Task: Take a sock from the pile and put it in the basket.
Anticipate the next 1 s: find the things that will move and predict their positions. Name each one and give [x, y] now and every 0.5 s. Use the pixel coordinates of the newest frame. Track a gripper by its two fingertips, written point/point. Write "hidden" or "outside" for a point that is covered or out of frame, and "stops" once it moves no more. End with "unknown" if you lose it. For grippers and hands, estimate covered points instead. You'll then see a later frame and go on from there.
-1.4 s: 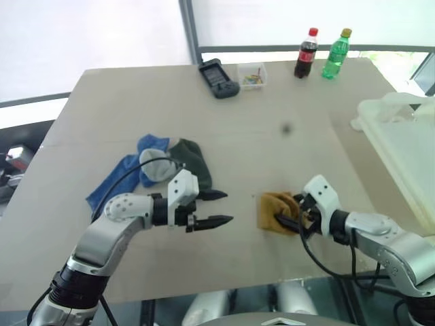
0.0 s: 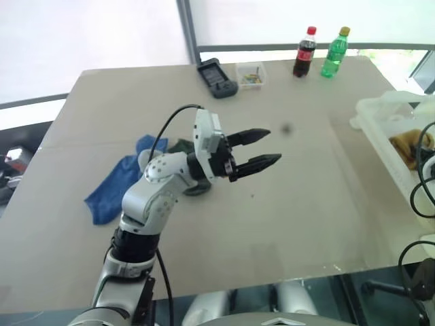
left gripper: [281, 156]/[271, 132] [257, 167]/[248, 146] [251, 169]/[240, 149]
right gripper: [410, 149]/[415, 143] [405, 148]/[411, 142] [407, 134]/[413, 131]

